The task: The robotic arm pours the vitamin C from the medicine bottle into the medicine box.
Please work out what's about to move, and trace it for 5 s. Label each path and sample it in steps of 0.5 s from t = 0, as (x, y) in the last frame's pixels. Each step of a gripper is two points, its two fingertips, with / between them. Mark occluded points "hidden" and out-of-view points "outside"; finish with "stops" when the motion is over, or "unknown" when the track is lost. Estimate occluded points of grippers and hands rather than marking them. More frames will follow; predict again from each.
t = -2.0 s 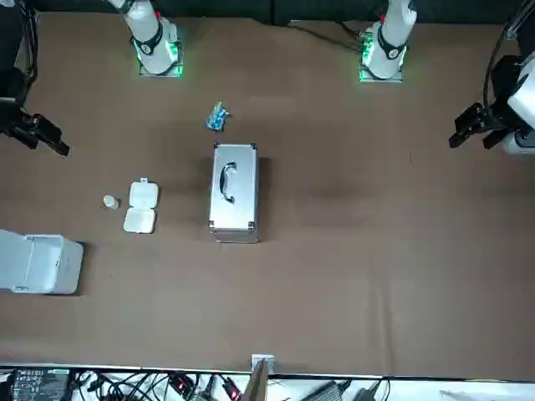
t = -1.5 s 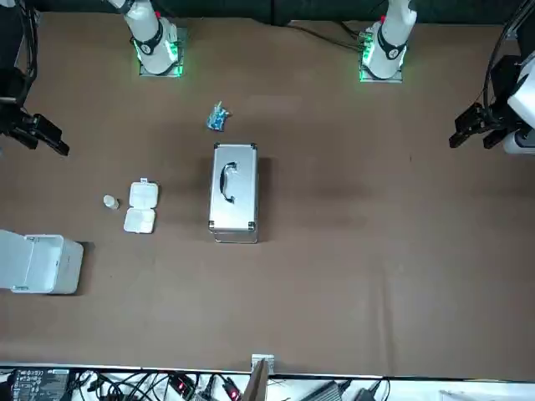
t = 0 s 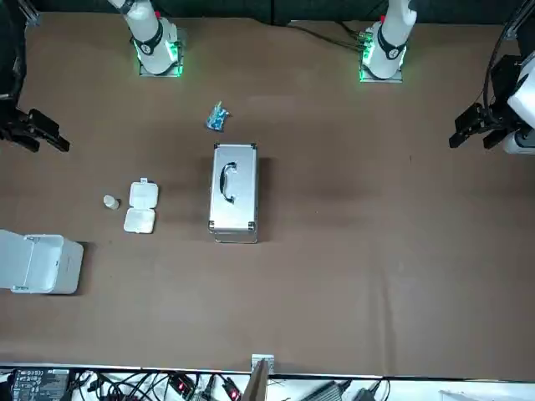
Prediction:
left gripper: (68, 149)/(37, 150) (66, 149)/(37, 162) (63, 156)/(38, 176) (63, 165)/(41, 190) (71, 175)/(53, 203) (81, 180)/(66, 210) (87, 185)/(74, 215) (97, 185)/(88, 213) (103, 185)/(94, 212) (107, 185)/(97, 212) (110, 185)/(99, 211)

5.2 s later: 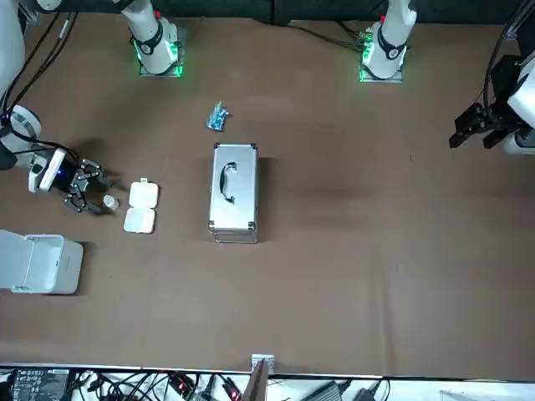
left gripper: (111, 185)/(100, 211) (113, 190)/(101, 215) (115, 191)/(103, 216) (116, 190)/(104, 216) (117, 190)/(105, 215) (117, 191)/(106, 214) (118, 193)/(107, 213) (118, 196)/(109, 212) (117, 197)/(109, 211) stops

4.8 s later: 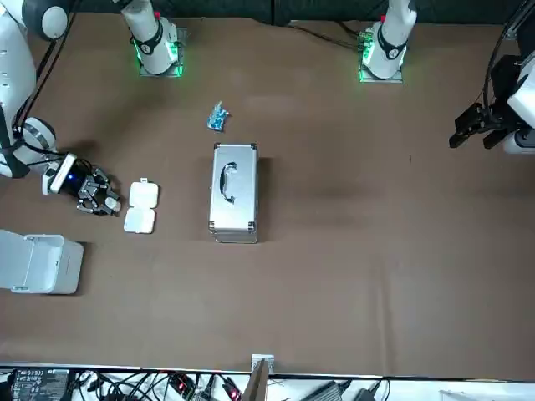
small white medicine bottle: (113, 205) (109, 208) (106, 211) (102, 215) (104, 223) (110, 227) (115, 229) (120, 224) (125, 221) (128, 219) hidden
left gripper: (119, 199)/(112, 213) (115, 202)/(109, 216) (111, 206)/(105, 220) (108, 209)/(102, 223) (109, 218)/(104, 232) (116, 221)/(111, 236) (122, 223)/(115, 238) (127, 218)/(120, 232) (130, 215)/(124, 229) (133, 213)/(128, 226) (137, 210)/(133, 223)

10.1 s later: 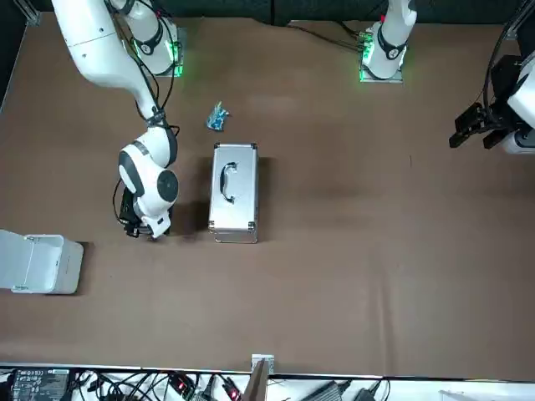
small white medicine bottle: hidden hidden hidden hidden (112, 201) (101, 199) (100, 197) (99, 196) (103, 194) (109, 193) (110, 192)
left gripper: (140, 209)/(140, 222) (145, 208)/(142, 222) (139, 202)/(135, 216) (129, 198)/(124, 213) (120, 194)/(113, 211) (110, 192)/(103, 209) (107, 191)/(101, 207) (105, 191)/(99, 205) (109, 189)/(102, 203) (115, 187)/(107, 201) (116, 186)/(108, 200)

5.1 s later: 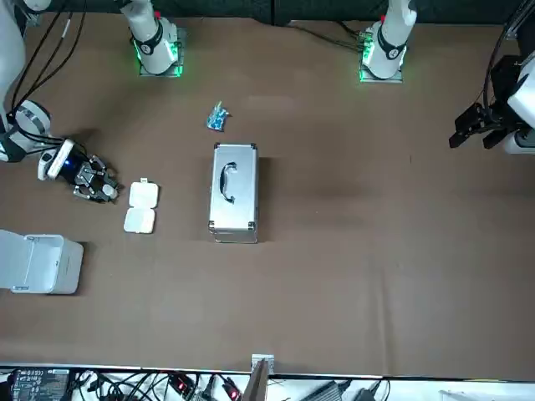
left gripper: (116, 185)/(109, 200) (115, 183)/(106, 200) (106, 179)/(95, 199) (97, 174)/(84, 198) (84, 167)/(69, 192) (76, 167)/(59, 192) (86, 174)/(69, 197) (93, 175)/(72, 191) (98, 162)/(74, 172) (93, 146)/(66, 151) (84, 130)/(53, 131)

